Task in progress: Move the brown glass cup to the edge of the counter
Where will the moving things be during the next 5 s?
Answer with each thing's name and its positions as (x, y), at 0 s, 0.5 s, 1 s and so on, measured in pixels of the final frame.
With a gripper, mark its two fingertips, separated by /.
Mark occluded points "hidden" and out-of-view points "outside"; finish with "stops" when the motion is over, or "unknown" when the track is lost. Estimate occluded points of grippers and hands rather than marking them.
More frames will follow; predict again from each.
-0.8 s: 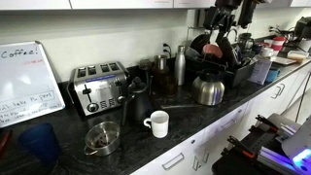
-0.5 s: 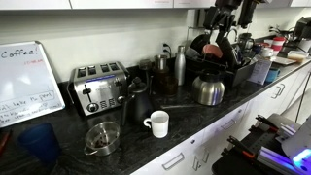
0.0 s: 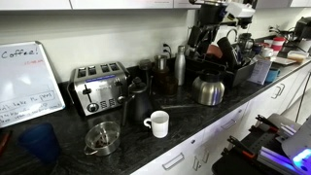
black robot gripper: (187, 52)/(201, 56) (183, 58)/(198, 62) (180, 64)/(196, 67) (175, 71)/(189, 73) (174, 73)/(188, 73) (173, 78)/(184, 75) (170, 84)/(179, 78) (168, 89)/(176, 81) (168, 90)/(174, 83) (168, 91)/(170, 88) (167, 87)/(170, 85)

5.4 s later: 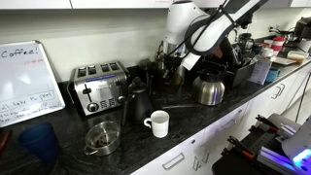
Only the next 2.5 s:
brown glass cup: (173, 82) (177, 91) (183, 103) (182, 103) stops
black robot gripper: (166, 84)/(169, 82) (172, 92)/(175, 91) (178, 103)/(181, 101) (176, 99)/(181, 96) (174, 95)/(181, 92) (173, 91)/(182, 87)

